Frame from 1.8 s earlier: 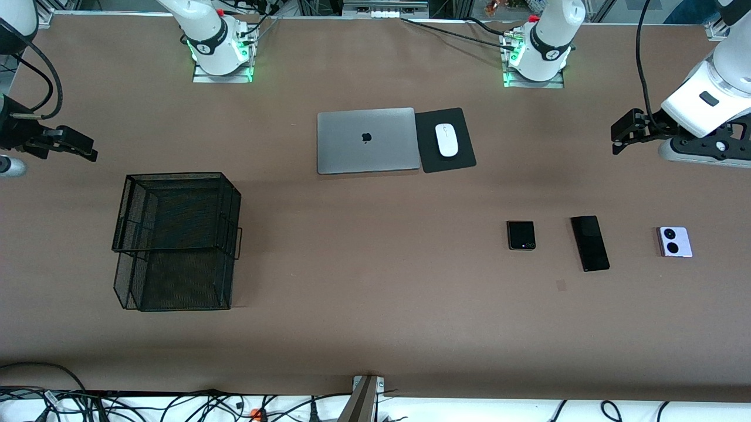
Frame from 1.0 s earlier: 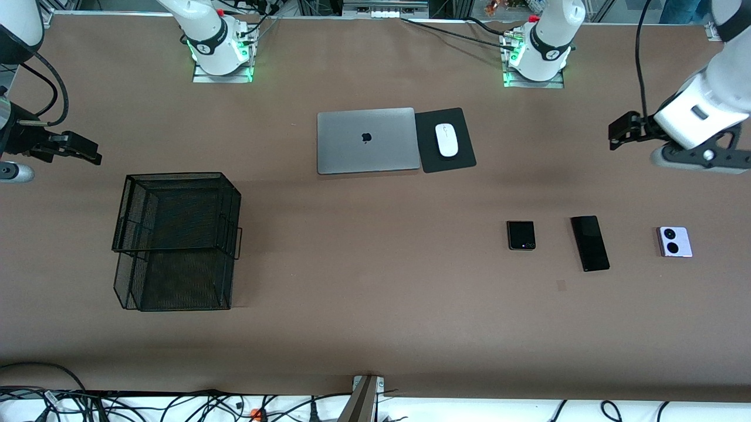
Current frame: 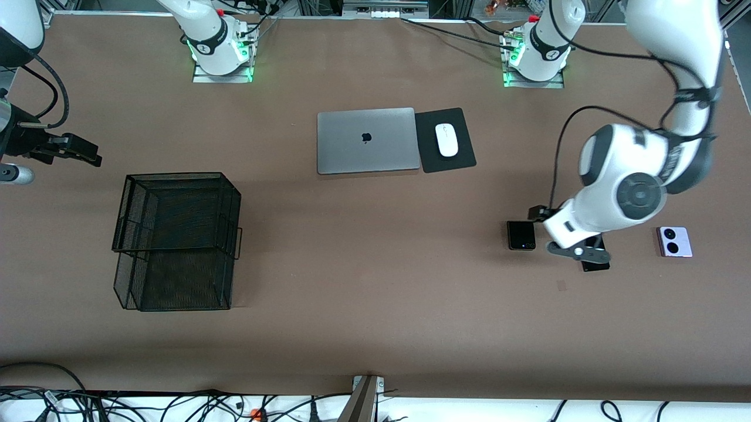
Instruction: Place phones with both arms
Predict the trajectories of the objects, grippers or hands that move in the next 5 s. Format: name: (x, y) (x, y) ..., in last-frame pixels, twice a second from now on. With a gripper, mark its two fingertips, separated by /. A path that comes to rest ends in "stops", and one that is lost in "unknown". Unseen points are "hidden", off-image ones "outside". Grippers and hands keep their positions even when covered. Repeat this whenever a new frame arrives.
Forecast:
small black folded phone: (521, 234) (521, 234) (521, 234) (521, 234) (522, 236) (523, 238) hidden hidden hidden hidden (378, 226)
robot's left gripper: (534, 220)/(570, 226) (505, 231)/(537, 235) (506, 233)/(537, 237) (507, 233)/(537, 236) (508, 233)/(533, 235) (511, 236)/(538, 239) (477, 228)/(506, 233) (403, 217)/(429, 222) (365, 219)/(390, 222) (361, 222)/(392, 225) (400, 214)/(436, 213)
robot's right gripper: (54, 160)/(98, 163) (53, 161)/(98, 163) (53, 161)/(97, 163) (57, 162)/(102, 164) (54, 161)/(99, 164) (54, 161)/(99, 164) (54, 161)/(98, 164) (54, 161)/(98, 164) (53, 161)/(98, 164) (55, 162)/(99, 164) (79, 168)/(123, 169)

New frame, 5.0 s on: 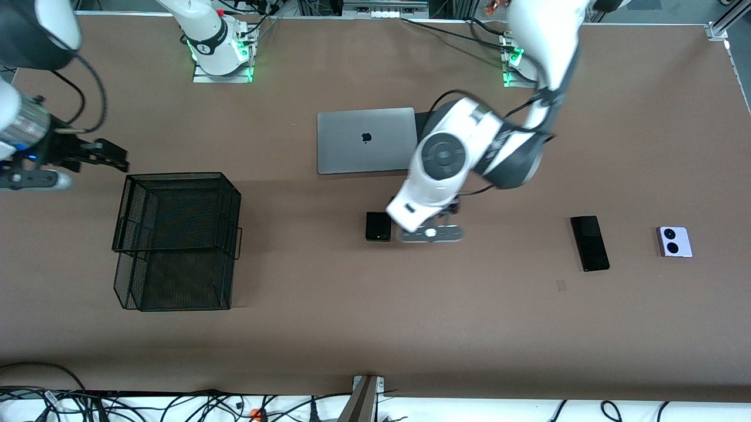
small black folded phone: (378, 226) (378, 226) (378, 226) (378, 226) (378, 226) (378, 226) (378, 226) (377, 226) (376, 227) (364, 222) (329, 205)
robot's left gripper: (400, 214)/(436, 213) (485, 220)/(526, 220) (542, 208)/(587, 204) (567, 200)/(618, 198) (583, 194)/(632, 195) (583, 175)/(631, 179) stops
robot's right gripper: (79, 168)/(123, 169) (171, 188)/(212, 189) (280, 178)/(318, 180) (350, 173)/(385, 178) (362, 188)/(396, 192) (364, 205)/(395, 208) (362, 219)/(393, 221) (361, 223)/(391, 225) (365, 226)/(390, 227) (361, 224)/(387, 226) (336, 196)/(367, 200)

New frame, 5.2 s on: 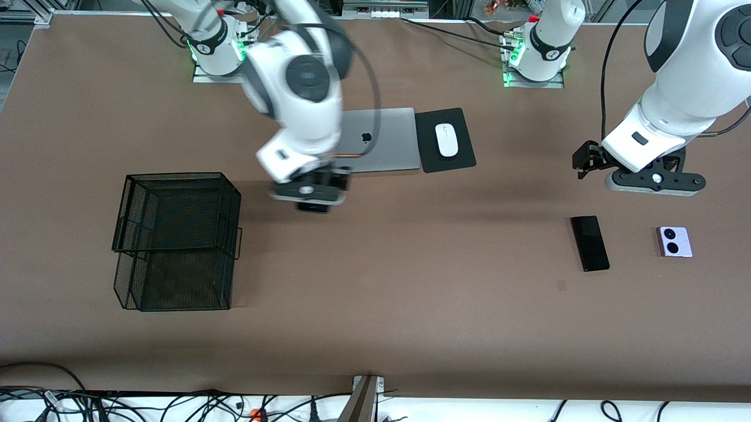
small black folded phone: (313, 197) (251, 204) (189, 212) (138, 218) stops
long black smartphone: (590, 243) (590, 243) (590, 243) (590, 243) (590, 243) (590, 243) (590, 243) (590, 243) (589, 245) (507, 237) (417, 224)
robot's left gripper: (581, 175)/(629, 178) (581, 175)/(629, 178) (601, 191)/(647, 191) (600, 244)/(637, 241) (579, 250)/(611, 247) (573, 245)/(604, 242) (575, 245)/(606, 241) (577, 245)/(601, 243) (574, 246)/(601, 246) (498, 242)/(528, 243) (394, 221)/(422, 221)
robot's right gripper: (297, 190)/(329, 194) (170, 181)/(204, 182) (110, 191)/(141, 189) (125, 214)/(154, 212) (117, 220)/(153, 218) (121, 211)/(158, 210) (146, 201)/(185, 204) (171, 189)/(210, 193) (184, 185)/(224, 189) (184, 192)/(224, 189) (183, 195)/(224, 190)

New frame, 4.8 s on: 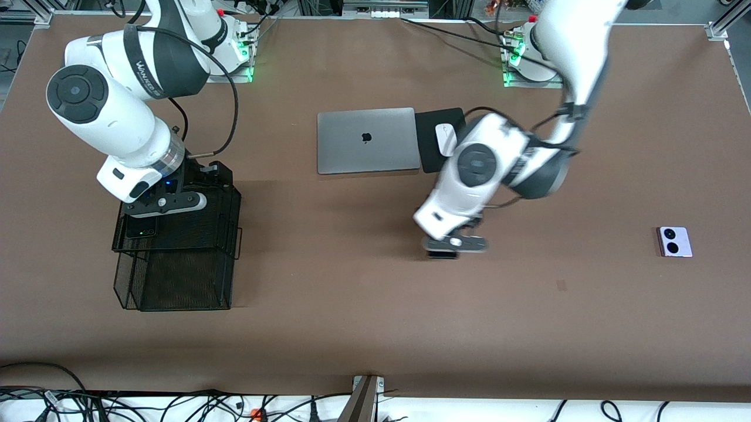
long black smartphone: (444, 229) (390, 220) (383, 218) stops
robot's left gripper: (429, 227)/(458, 228) (372, 218)/(397, 217) (364, 216)/(388, 215) (364, 227)/(396, 224) (446, 245)/(483, 241) (549, 251)/(587, 247) (618, 246)/(656, 243) (656, 241)/(690, 243) stops
robot's right gripper: (182, 195)/(224, 190) (184, 196)/(225, 191) (184, 196)/(225, 191) (183, 198)/(224, 193) (219, 214)/(258, 209) (319, 208)/(354, 202) (358, 203)/(390, 197) (361, 206)/(391, 200) (362, 211)/(391, 205) stops

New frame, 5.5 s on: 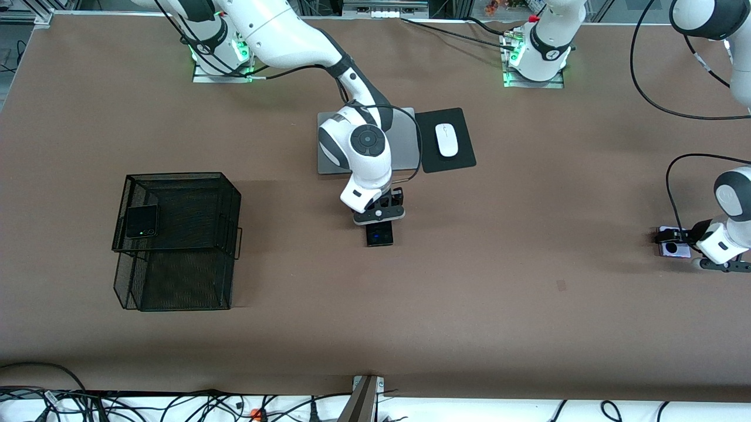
long black smartphone: (378, 219) (371, 211) (308, 209) (222, 206) (178, 205) (184, 212) stops
lavender folded phone: (674, 241) (676, 246) (666, 249) hidden hidden (419, 218) (391, 217) (389, 218) hidden hidden (387, 218)
robot's left gripper: (658, 241)/(684, 243) (658, 244)/(685, 247) (653, 247)/(685, 254) (582, 239)/(616, 248) (465, 219)/(497, 226) (391, 212)/(419, 213) (375, 217)/(400, 218) (372, 216)/(400, 217) (368, 221)/(399, 222) (414, 212)/(451, 213) (515, 190)/(562, 192)
robot's right gripper: (364, 214)/(389, 211) (358, 205)/(385, 202) (300, 199)/(331, 198) (193, 191)/(225, 190) (163, 197)/(193, 195) (173, 204)/(201, 203) (164, 209)/(200, 207) (137, 192)/(177, 191) (134, 185)/(175, 186) (176, 199)/(215, 202) (271, 209)/(305, 215)

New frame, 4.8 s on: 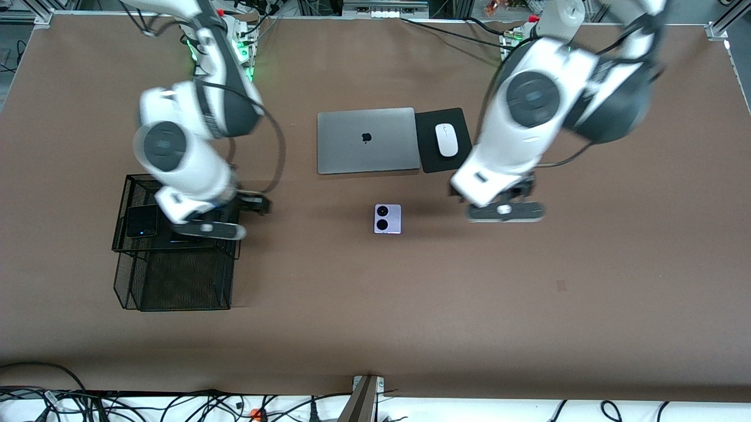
lavender folded phone: (387, 218) (387, 218) (387, 218) (387, 218) (387, 218) (377, 215) (363, 211) (315, 216) (208, 245) (177, 283) (160, 305)
robot's left gripper: (464, 197)/(506, 197) (571, 173)/(621, 177) (633, 144)/(683, 146) (628, 146)/(675, 148) (641, 154)/(690, 155) (639, 145)/(689, 146) stops
robot's right gripper: (224, 208)/(261, 213) (317, 205)/(350, 211) (367, 201)/(399, 206) (372, 209)/(402, 214) (371, 214)/(401, 219) (372, 216)/(397, 220) (368, 213)/(395, 218) (304, 202)/(338, 205) (167, 239)/(205, 237) (121, 289)/(155, 286) (153, 298)/(183, 296)

